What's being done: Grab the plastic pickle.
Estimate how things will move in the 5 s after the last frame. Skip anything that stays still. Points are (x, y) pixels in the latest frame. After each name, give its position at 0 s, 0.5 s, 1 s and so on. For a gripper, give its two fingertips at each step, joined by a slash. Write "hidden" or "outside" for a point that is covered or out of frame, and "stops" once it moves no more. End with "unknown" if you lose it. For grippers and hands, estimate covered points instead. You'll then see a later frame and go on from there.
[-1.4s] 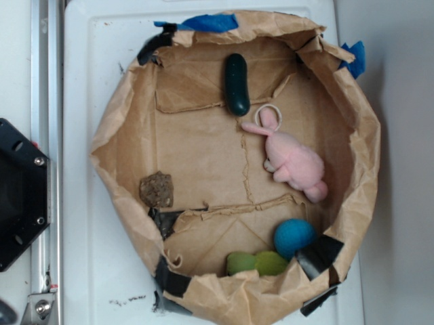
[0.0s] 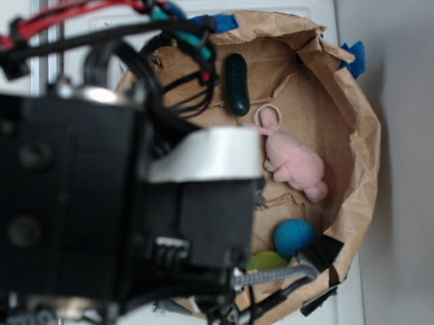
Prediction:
dark green plastic pickle: (237, 85) (237, 85) (237, 85) (237, 85) hidden hidden hidden hidden hidden (254, 112) (257, 147)
robot's right gripper: (165, 171)/(212, 255) (157, 176)/(213, 254) (184, 164)/(252, 211) (202, 137)/(269, 162) (212, 110)/(274, 129) (214, 92)/(274, 107) (226, 78)/(284, 90) (239, 82)/(283, 90) (244, 84)/(279, 92) (253, 98)/(290, 124) (247, 153)/(264, 201)

